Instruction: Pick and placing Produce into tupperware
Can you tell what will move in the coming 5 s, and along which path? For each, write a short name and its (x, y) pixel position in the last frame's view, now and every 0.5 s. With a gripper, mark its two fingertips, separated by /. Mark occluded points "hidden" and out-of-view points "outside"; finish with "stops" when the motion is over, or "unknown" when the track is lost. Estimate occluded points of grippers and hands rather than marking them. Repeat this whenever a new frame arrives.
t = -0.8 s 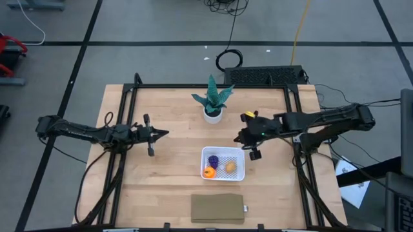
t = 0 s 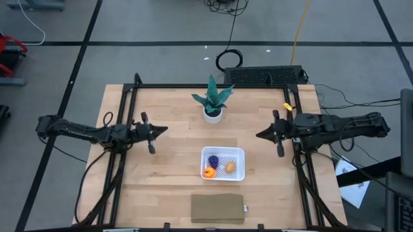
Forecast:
robot's left gripper: (168, 129)/(168, 129) (168, 128)/(168, 128) (168, 127)/(168, 127) (168, 126)/(168, 126) (169, 138)/(169, 138) (169, 129)/(169, 129) (165, 134)/(165, 134) (162, 135)/(162, 135) (161, 135)/(161, 135) (161, 135)/(161, 135) (162, 139)/(162, 139)
robot's right gripper: (256, 135)/(256, 135) (264, 136)/(264, 136) (269, 135)/(269, 135) (265, 136)/(265, 136) (265, 139)/(265, 139) stops

